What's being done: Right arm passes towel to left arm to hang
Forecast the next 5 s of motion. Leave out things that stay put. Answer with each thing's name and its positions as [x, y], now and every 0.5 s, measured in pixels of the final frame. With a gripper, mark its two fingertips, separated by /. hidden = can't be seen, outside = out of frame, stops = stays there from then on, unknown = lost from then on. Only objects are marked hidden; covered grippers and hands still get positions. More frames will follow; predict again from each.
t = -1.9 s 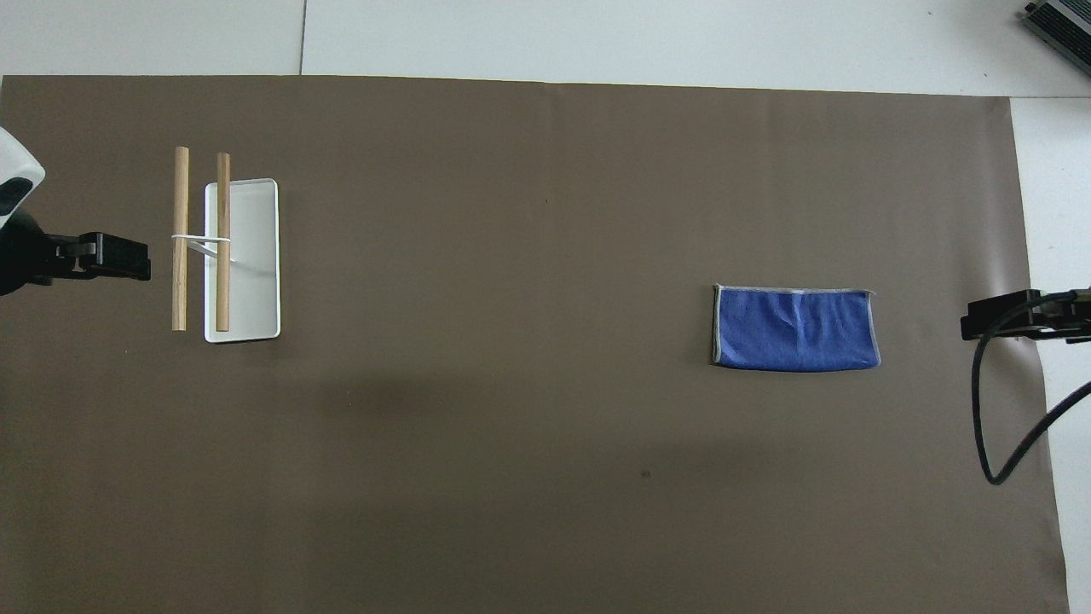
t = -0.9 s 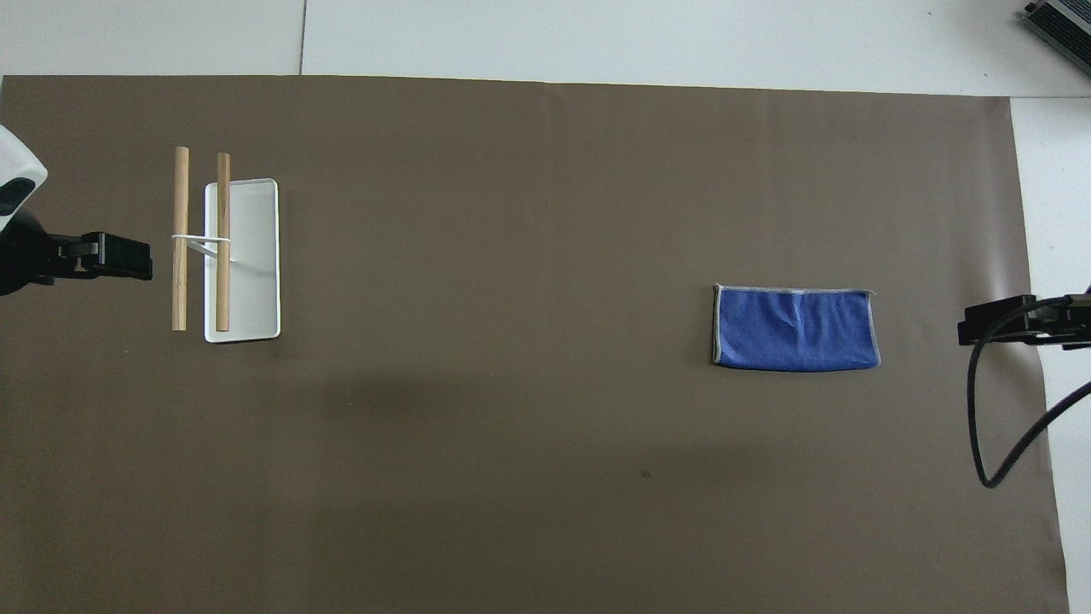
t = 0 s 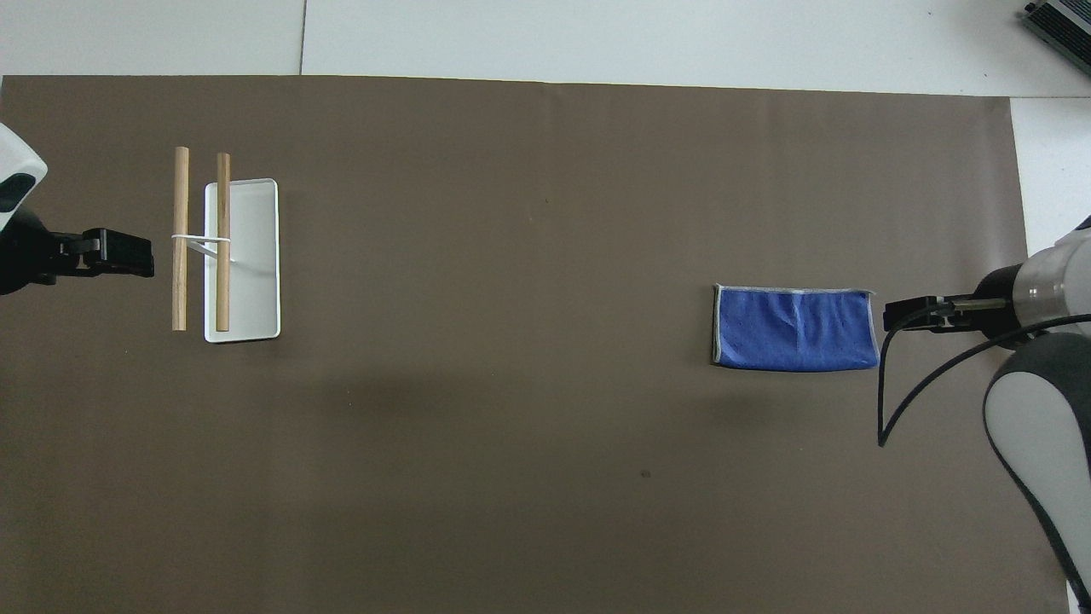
blue towel: [796, 329] [796, 329] [796, 329] [796, 329] [795, 329] [790, 323] [777, 295] [740, 255] [648, 224] [547, 212] [489, 220]
robot's left gripper: [143, 265]/[50, 273] [143, 265]/[50, 272] [143, 263]/[50, 270] [144, 262]/[51, 270] [149, 263]/[56, 270] [149, 263]/[56, 270] [151, 265]/[58, 271] [186, 239]/[114, 277] [268, 206]/[243, 283] [358, 183]/[371, 266] [421, 187]/[439, 265]
robot's right gripper: [942, 316]/[868, 318] [880, 313]/[820, 316] [857, 314]/[801, 317] [844, 315]/[788, 320] [837, 319]/[791, 322] [811, 315]/[807, 315] [814, 289]/[810, 289] [757, 236]/[754, 235] [677, 202]/[675, 198] [564, 197]/[563, 192] [504, 205]/[503, 200]

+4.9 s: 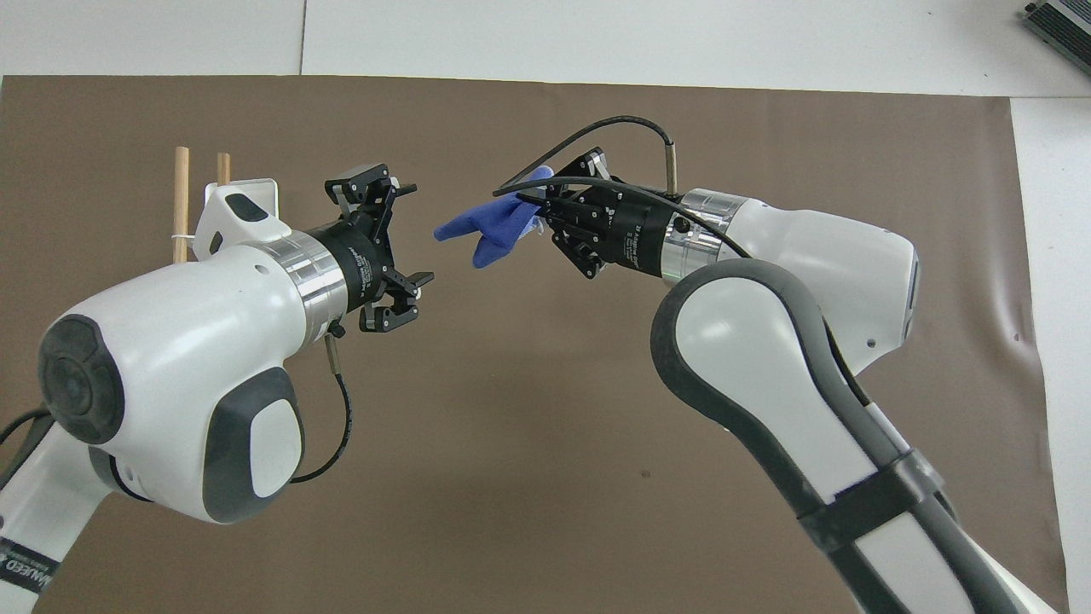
blue towel: [498, 218] [471, 223] [472, 221] [473, 216] [431, 205] [355, 202] [292, 220] [215, 210] [180, 205] [181, 207] [192, 212]
robot's left gripper: [418, 190]/[435, 269] [416, 166]/[434, 242] [420, 182]/[427, 220] [424, 201]/[425, 203] [379, 175]/[379, 177] [343, 159]/[343, 161] [229, 176]/[229, 177] [128, 166]/[127, 168] [72, 174]/[72, 176] [77, 187]/[76, 188] [99, 189]/[98, 190]
robot's right gripper: [511, 203]/[511, 198] [501, 207]/[501, 202] [502, 206]/[502, 201] [502, 206]/[502, 201] [516, 219]/[511, 183] [636, 225]/[593, 183] [774, 228]/[709, 216] [911, 244]/[830, 232] [1051, 283]/[953, 264] [1077, 299]/[976, 278] [1084, 302]/[983, 284]

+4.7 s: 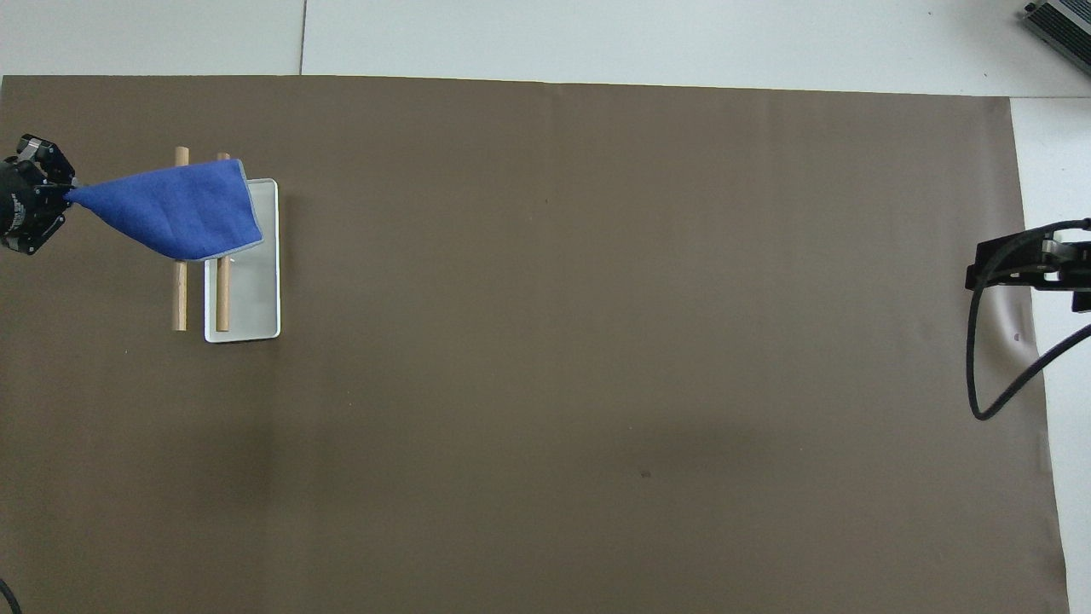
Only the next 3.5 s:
blue towel: [184, 208] [195, 214] [205, 216] [215, 220] stops
robot's left gripper: [82, 188]/[81, 189] [112, 187]/[112, 189] [120, 171]/[119, 180] [91, 121]/[86, 186] [88, 127]/[50, 187] [99, 206]/[24, 245] [57, 256]/outside [63, 266]/outside
robot's right gripper: [1076, 303]/[975, 282] outside/[1003, 285] [1088, 304]/[988, 289] stops

